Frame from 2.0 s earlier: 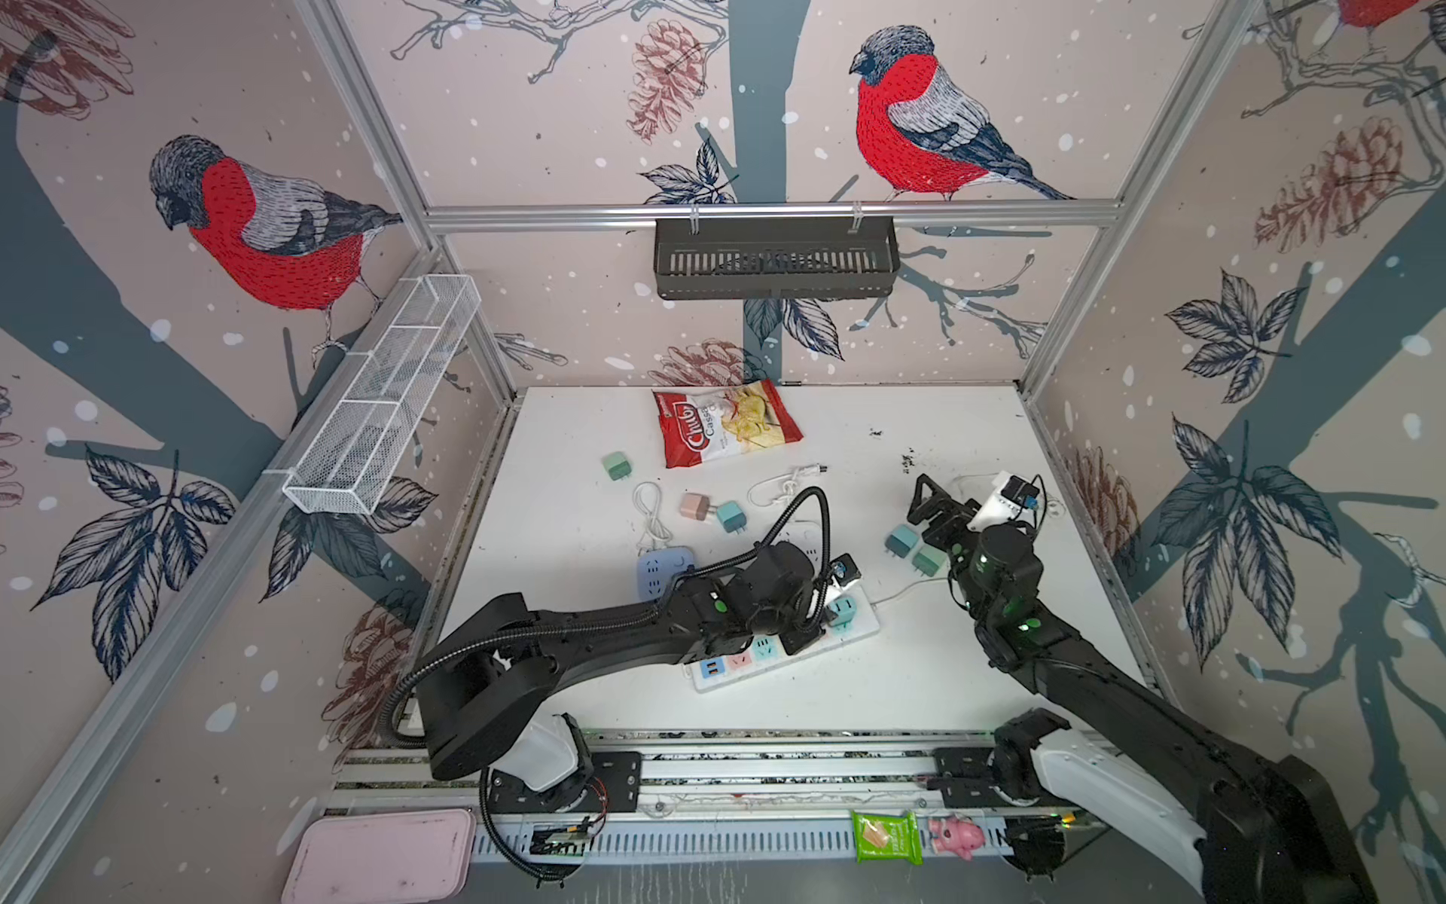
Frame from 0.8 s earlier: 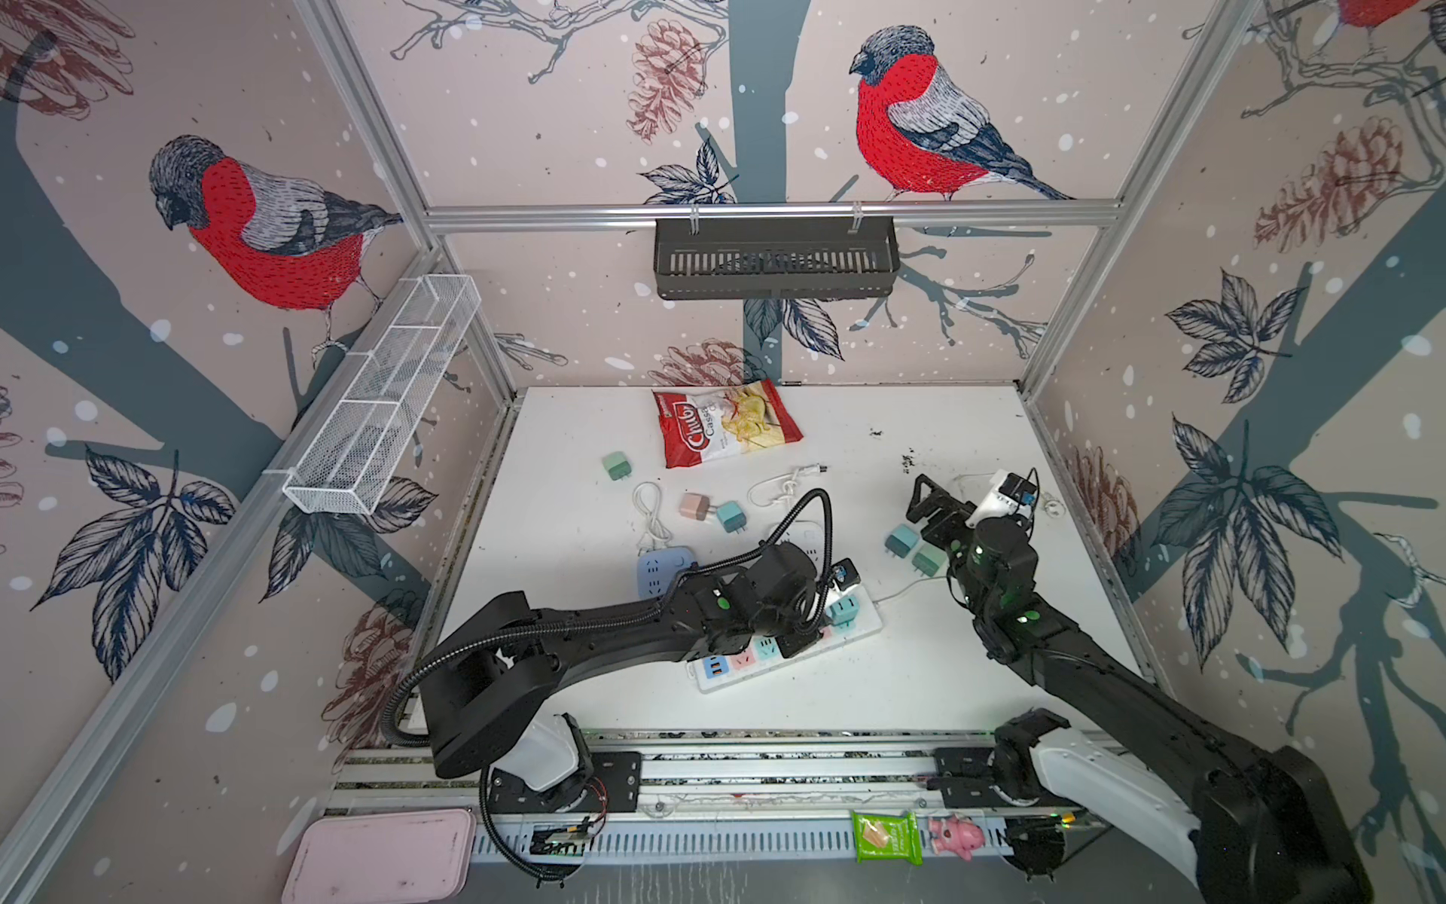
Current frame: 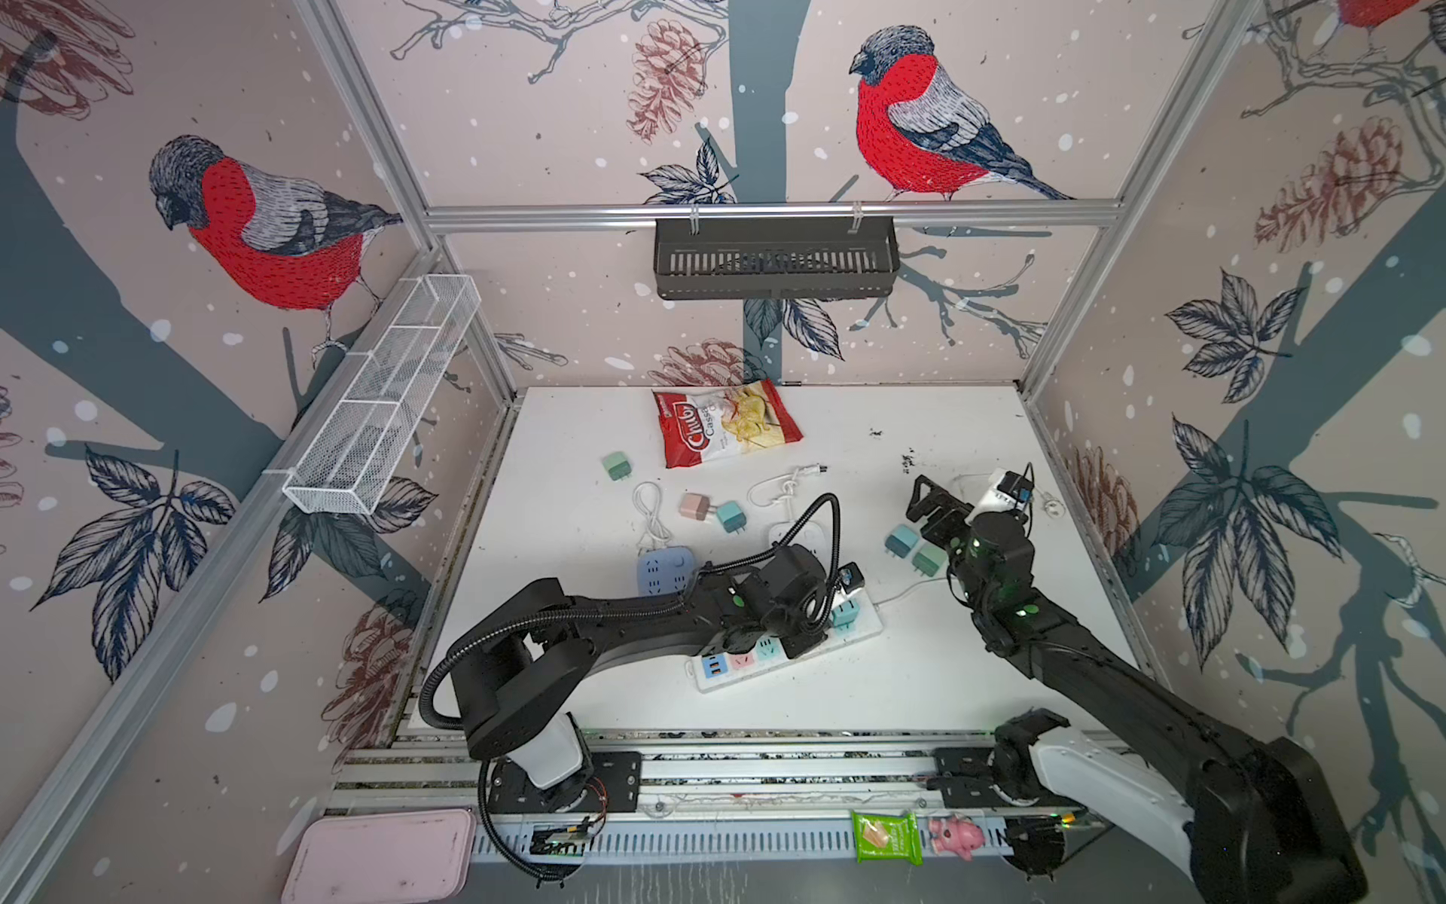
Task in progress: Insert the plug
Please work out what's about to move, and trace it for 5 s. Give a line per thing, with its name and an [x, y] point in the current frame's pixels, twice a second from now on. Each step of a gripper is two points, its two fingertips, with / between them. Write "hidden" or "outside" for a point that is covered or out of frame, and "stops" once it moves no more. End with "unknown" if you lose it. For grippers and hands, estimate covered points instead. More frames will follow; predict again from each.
robot's left gripper: [823, 610]/[830, 626] [822, 611]/[830, 627] [826, 610]/[834, 626] [798, 586]/[828, 641] [702, 536]/[758, 565] [653, 502]/[706, 502] [658, 508]/[713, 514] [669, 508]/[723, 517] stops
robot's right gripper: [921, 478]/[964, 505] [922, 478]/[965, 505] [923, 478]/[965, 506] [933, 488]/[975, 517] [972, 483]/[1009, 522] [935, 494]/[964, 525] [912, 493]/[945, 519] [900, 488]/[938, 515] [850, 487]/[894, 497] [854, 495]/[905, 501] [877, 511]/[921, 522]

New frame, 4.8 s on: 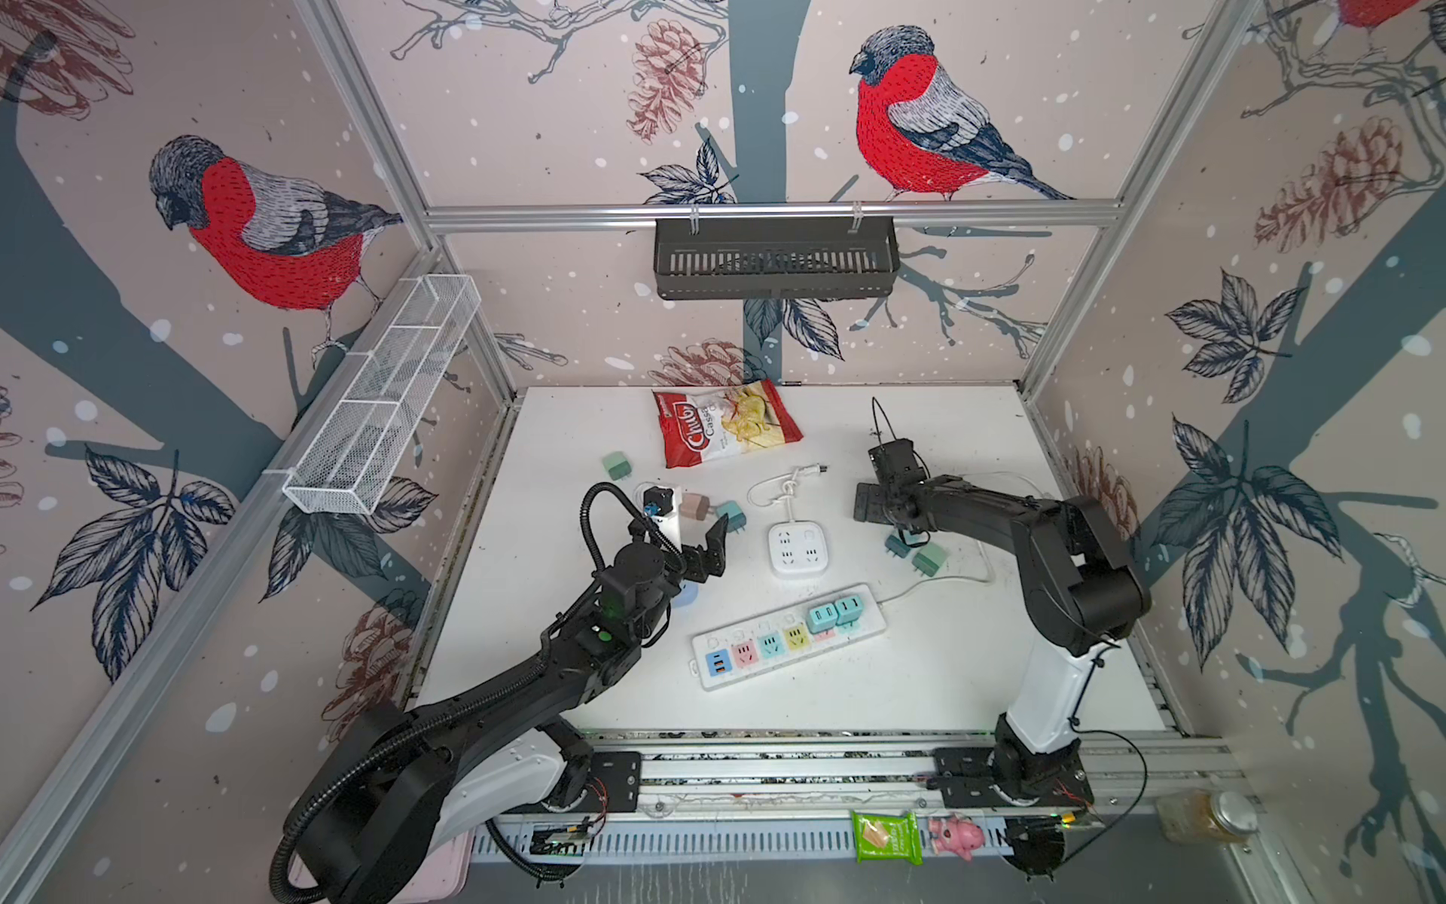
light green plug: hidden hidden hidden hidden hidden [872, 490] [856, 513] [843, 545] [834, 567] stops
robot's left gripper: [672, 506]/[725, 516] [676, 506]/[729, 516] [676, 504]/[730, 515] [676, 503]/[729, 514] [676, 503]/[730, 514] [696, 503]/[741, 517] [710, 511]/[753, 532] [732, 520]/[767, 547] [794, 542]/[815, 580] [822, 558]/[839, 593] [828, 566]/[841, 592]
robot's right gripper: [864, 504]/[916, 512] [872, 505]/[914, 519] [867, 492]/[906, 504] [877, 496]/[902, 502] [871, 499]/[892, 503] [856, 488]/[879, 488] [843, 504]/[866, 495] [830, 572]/[847, 549] [820, 578]/[837, 553] stops

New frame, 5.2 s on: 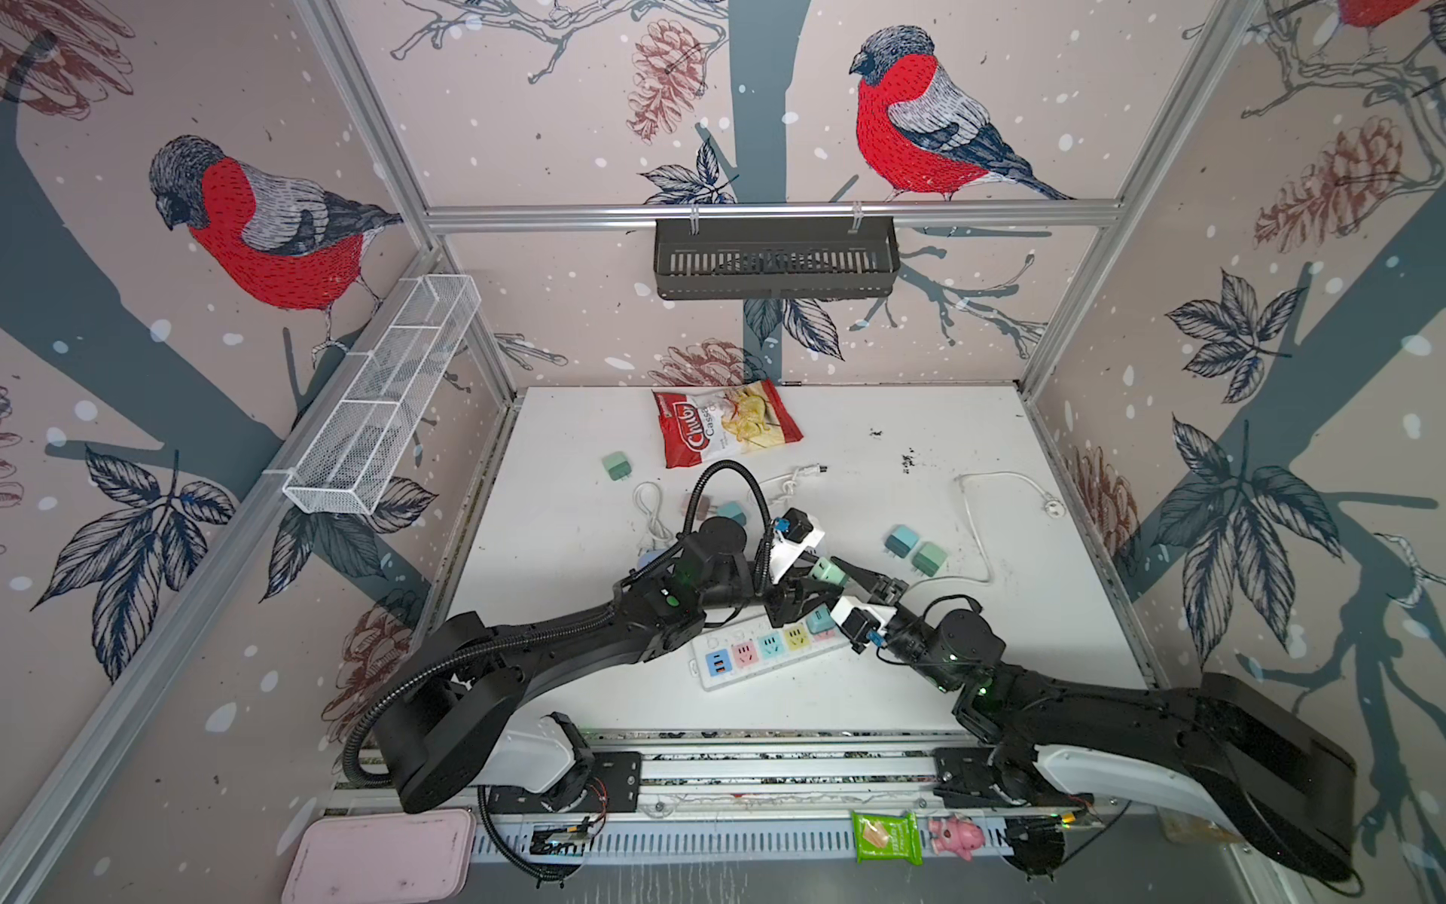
light green plug: [827, 574] [820, 570] [796, 555] [776, 527] [782, 506] hidden hidden hidden hidden hidden hidden
robot's left gripper: [830, 567]/[843, 592] [831, 567]/[839, 580] [789, 544]/[800, 556] [768, 531]/[781, 543] [776, 492]/[789, 508] [758, 560]/[765, 578] [758, 584]/[764, 603] [771, 602]/[775, 621] [779, 603]/[783, 621] [784, 598]/[789, 616] [796, 610]/[801, 628]
robot's right gripper: [814, 585]/[830, 561] [814, 582]/[831, 558] [808, 599]/[848, 546] [852, 547]/[914, 514] [902, 518]/[965, 505] [939, 520]/[1002, 513] [968, 516]/[1028, 514] [968, 508]/[1024, 520] [964, 508]/[1016, 522] [975, 507]/[1024, 524] [975, 507]/[1024, 525]

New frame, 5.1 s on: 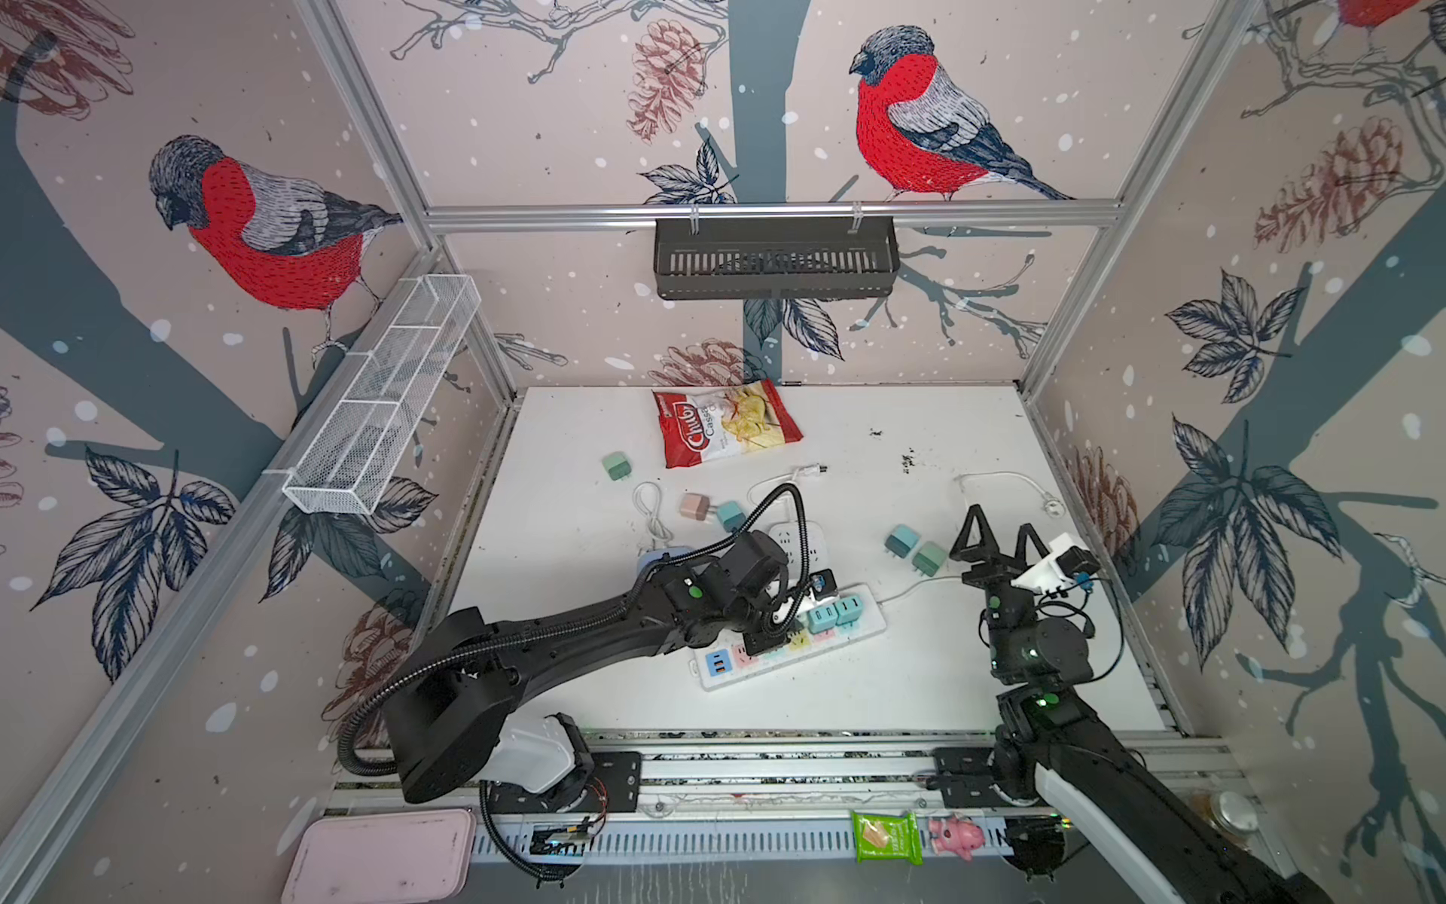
robot's left gripper: [797, 610]/[801, 628] [796, 614]/[801, 632] [795, 619]/[800, 635] [797, 619]/[802, 636] [797, 621]/[803, 637] [798, 621]/[803, 637] [783, 573]/[809, 632] [671, 502]/[732, 510] [661, 507]/[718, 501] [640, 521]/[695, 518] [635, 519]/[691, 516]
robot's right gripper: [975, 507]/[1023, 525] [974, 508]/[1021, 526] [974, 508]/[1021, 527] [974, 508]/[1022, 527] [972, 505]/[1019, 526] [968, 496]/[1014, 521] [974, 480]/[1017, 515] [980, 469]/[1017, 512] [946, 467]/[994, 501] [929, 529]/[965, 549] [919, 555]/[957, 575]

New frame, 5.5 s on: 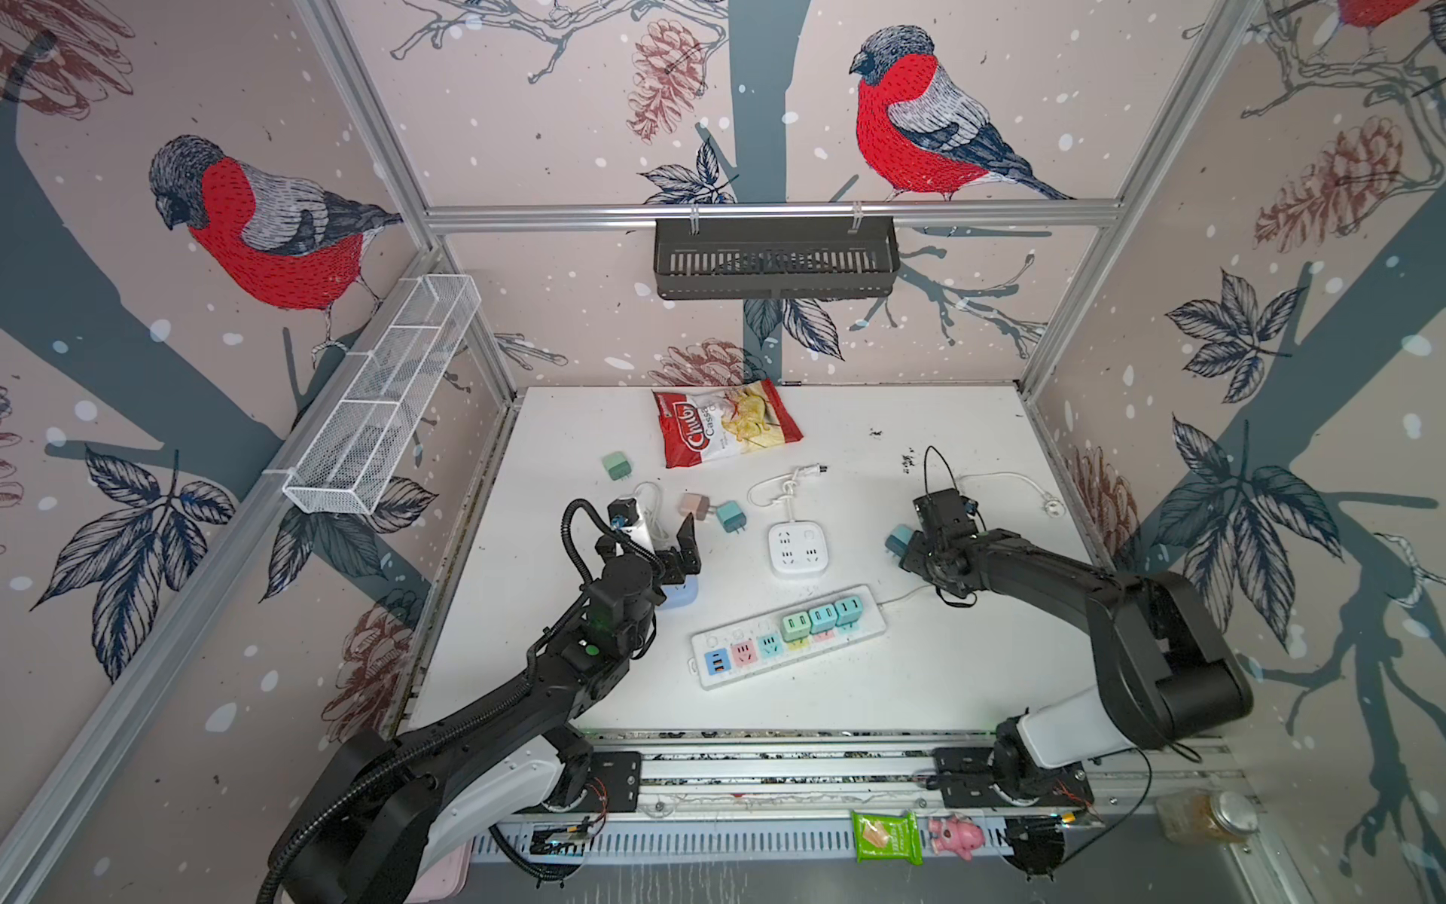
light green plug: hidden hidden hidden hidden hidden [931, 479] [901, 492] [855, 519] [827, 551] [808, 571] [802, 577]
robot's left gripper: [633, 519]/[690, 516] [633, 518]/[690, 515] [633, 518]/[690, 515] [633, 519]/[690, 516] [635, 520]/[691, 517] [650, 523]/[704, 525] [672, 519]/[724, 531] [713, 524]/[753, 548] [753, 541]/[781, 579] [779, 548]/[801, 590] [795, 558]/[811, 592]
robot's right gripper: [911, 558]/[947, 576] [912, 552]/[943, 566] [903, 552]/[935, 566] [898, 558]/[930, 570] [905, 555]/[928, 564] [912, 511]/[937, 519] [898, 485]/[922, 488] [840, 527]/[860, 511] [816, 562]/[835, 540] [798, 585]/[814, 560] [791, 590]/[807, 565]

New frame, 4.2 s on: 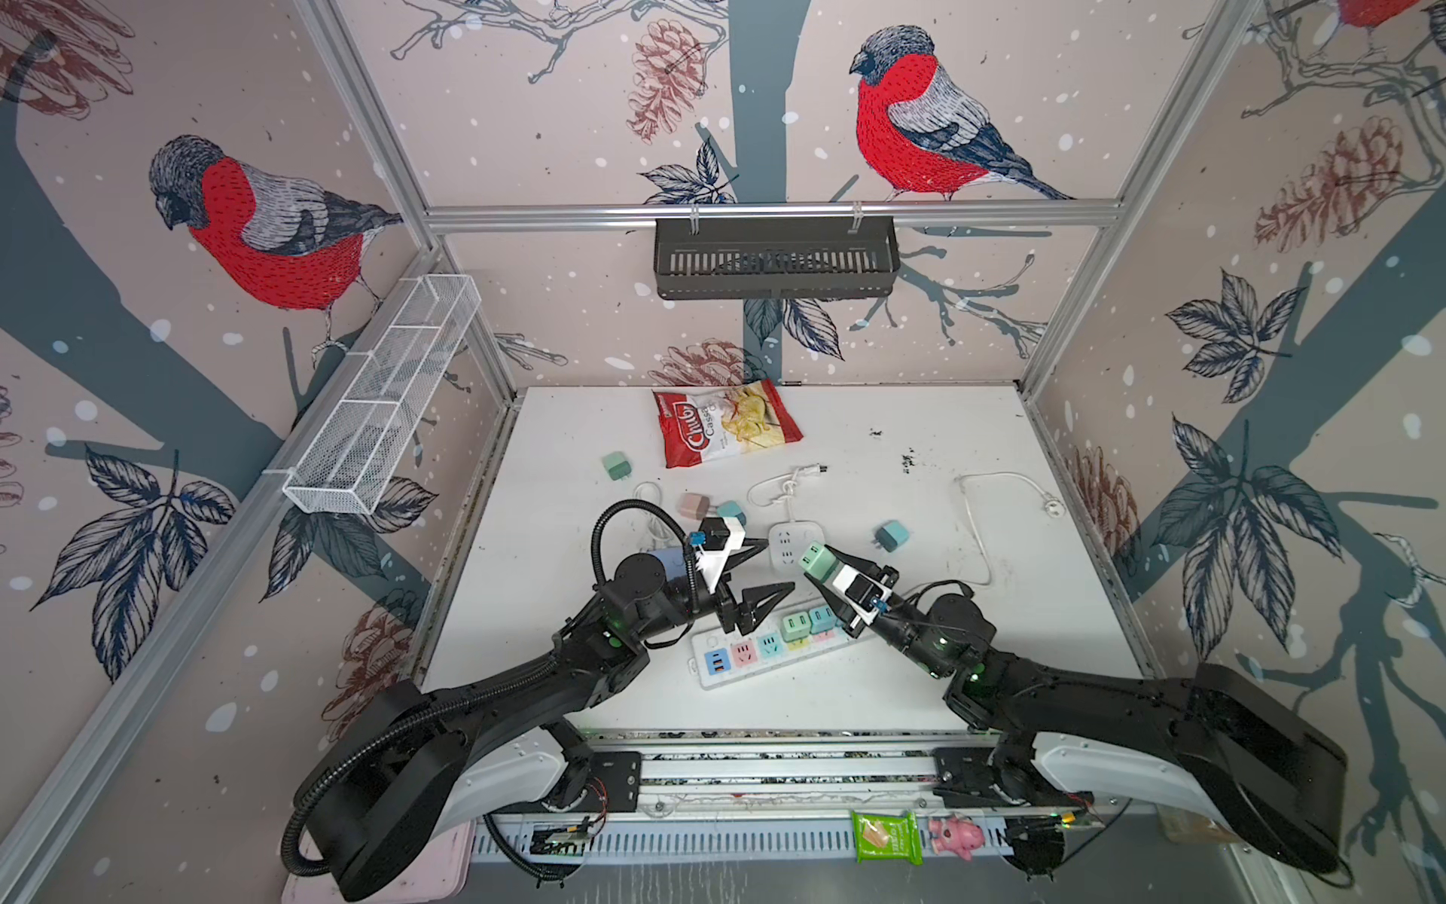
light green plug: [818, 560] [802, 579] [802, 577] [796, 568] [789, 558] [756, 519] [734, 493] hidden hidden hidden hidden
robot's left gripper: [768, 544]/[793, 585] [788, 553]/[807, 594] [801, 566]/[812, 590] [804, 571]/[812, 584] [788, 557]/[797, 570] [737, 531]/[750, 541] [733, 502]/[747, 515] [728, 580]/[735, 598] [746, 611]/[750, 630] [753, 617]/[757, 636] [756, 629]/[760, 649]
robot's right gripper: [807, 572]/[824, 549] [793, 591]/[808, 566] [791, 589]/[807, 565] [793, 585]/[809, 561] [784, 598]/[826, 543] [810, 567]/[864, 524] [858, 526]/[919, 502] [903, 523]/[959, 510] stops

